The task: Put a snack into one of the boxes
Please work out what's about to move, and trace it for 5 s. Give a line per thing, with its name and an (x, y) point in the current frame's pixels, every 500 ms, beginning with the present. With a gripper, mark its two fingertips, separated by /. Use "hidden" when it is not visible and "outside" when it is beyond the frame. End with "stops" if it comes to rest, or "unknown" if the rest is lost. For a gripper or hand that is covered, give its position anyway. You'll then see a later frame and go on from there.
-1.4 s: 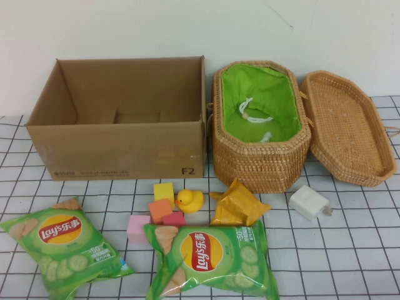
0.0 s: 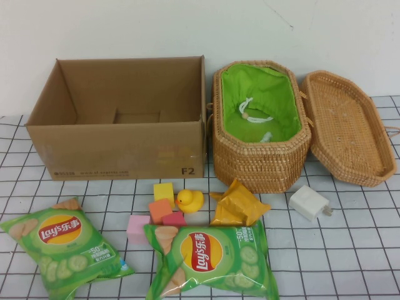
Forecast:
green Lay's chip bag: (66, 246) (66, 246) (66, 246) (66, 246) (66, 246) (66, 246) (66, 246) (66, 246) (65, 248) (63, 243) (60, 196)
robot's left gripper: outside outside outside outside (25, 249)/(25, 249) (35, 285)/(35, 285) (51, 270)/(80, 287) (54, 279)/(81, 294) (57, 279)/(76, 289) (57, 277)/(60, 278) (33, 225)/(33, 225)

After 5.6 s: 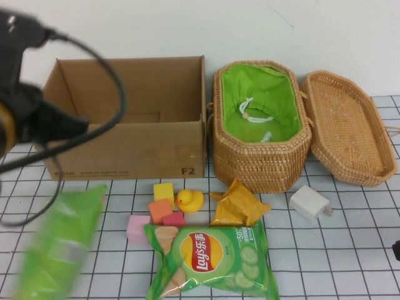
green Lay's chip bag: (61, 247) (121, 270) (120, 270) (119, 270) (118, 270) (118, 270) (118, 270) (118, 270) (115, 271) stops
green Lay's chip bag: (211, 260) (212, 262) (212, 262) (212, 262) (212, 262) (212, 262) (212, 262) (212, 262) (212, 266) stops
small yellow snack packet: (243, 202) (243, 202) (245, 204) (249, 206) stops
robot's left gripper: (32, 88)/(32, 88) (78, 132)/(78, 132) (137, 248)/(145, 256) (152, 237)/(168, 275) (150, 253)/(150, 254) (126, 238)/(126, 238) (112, 279)/(127, 288) (144, 218)/(169, 253) (151, 239)/(167, 276) (156, 258)/(156, 259) (161, 231)/(161, 232)
robot's right gripper: outside outside (399, 248)/(399, 248) (399, 248)/(399, 248) (398, 247)/(398, 247) (396, 249)/(396, 249) (391, 246)/(391, 246) stops

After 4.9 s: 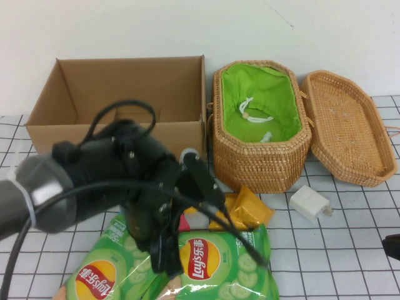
green Lay's chip bag: (114, 269) (114, 269) (112, 269) (106, 266) (105, 236) (118, 158) (96, 67) (108, 68) (124, 90) (132, 101) (132, 101)
robot's left gripper: (158, 236)/(158, 237) (179, 227)/(182, 235) (171, 228)/(177, 255) (163, 239)/(163, 240) (137, 186)/(137, 186) (108, 92)/(108, 92) outside (90, 5)/(100, 12) (83, 18)/(87, 20) (127, 110)/(127, 110) (143, 248)/(143, 248)

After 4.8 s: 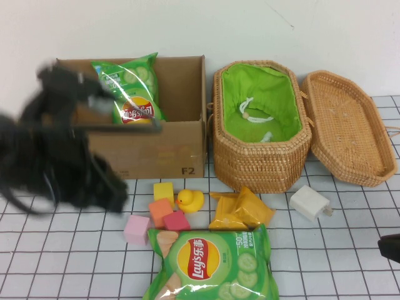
green Lay's chip bag: (211, 268) (211, 268) (212, 268) (217, 267) (222, 268) (226, 270) (230, 269) stops
pink foam cube: (137, 229) (137, 229) (137, 230) (138, 231) (138, 232) (138, 236) (141, 238) hidden hidden hidden hidden
robot's left gripper: (126, 188)/(126, 188) (138, 262)/(148, 261) (142, 283)/(171, 277) (162, 278)/(169, 277) (168, 277)/(173, 276) (163, 291)/(185, 290) (182, 289)/(192, 291) (182, 252)/(183, 252) (158, 229)/(178, 213) (166, 234)/(189, 216) (169, 241)/(187, 226)

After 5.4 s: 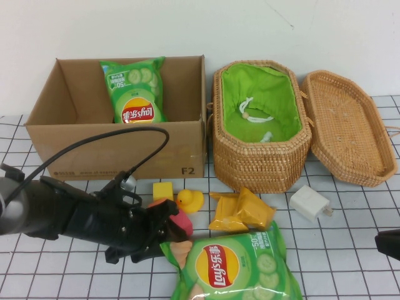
green Lay's chip bag: (232, 271) (216, 229) (201, 187) (170, 133) (129, 72) (102, 47) (94, 79) (86, 111) stops
yellow foam cube: (164, 194) (162, 192) (160, 189) stops
robot's left gripper: (175, 240)/(188, 229) (186, 229)/(186, 228) (206, 150)/(206, 150) (204, 1)/(205, 1) outside outside (87, 31)/(110, 25) outside outside (3, 168)/(3, 168) (12, 230)/(12, 230)
robot's right gripper: (382, 241)/(382, 241) (382, 241)/(382, 241) (382, 241)/(382, 241) (382, 241)/(382, 241) (382, 240)/(382, 240) (382, 240)/(382, 240) (382, 240)/(382, 240) (382, 229)/(382, 229) (386, 231)/(386, 231) (356, 241)/(356, 241) (289, 226)/(302, 198)

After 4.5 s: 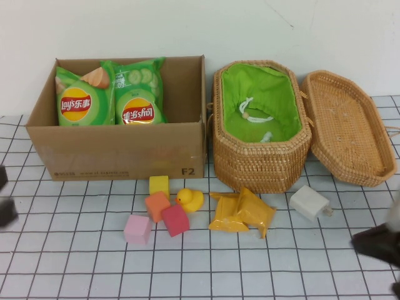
small yellow snack packet: (256, 211) (256, 211) (255, 211) (253, 214) (243, 210) (204, 149) (231, 86) (246, 142) hidden hidden hidden
robot's left gripper: (3, 168)/(3, 168) (12, 230)/(12, 230) (10, 230)/(10, 230) (9, 231)/(10, 231) (9, 230)/(9, 230) (7, 229)/(8, 229) (7, 229)/(8, 229) (7, 229)/(8, 229) (7, 228)/(7, 228) stops
robot's right gripper: (356, 241)/(356, 241) (289, 226)/(302, 198) (253, 210)/(268, 186) (241, 221)/(254, 197) (233, 227)/(241, 210) (197, 148)/(199, 129) (227, 85)/(244, 67) (229, 104)/(254, 85) (203, 205)/(220, 178) (213, 198)/(242, 189) (206, 197)/(236, 196)

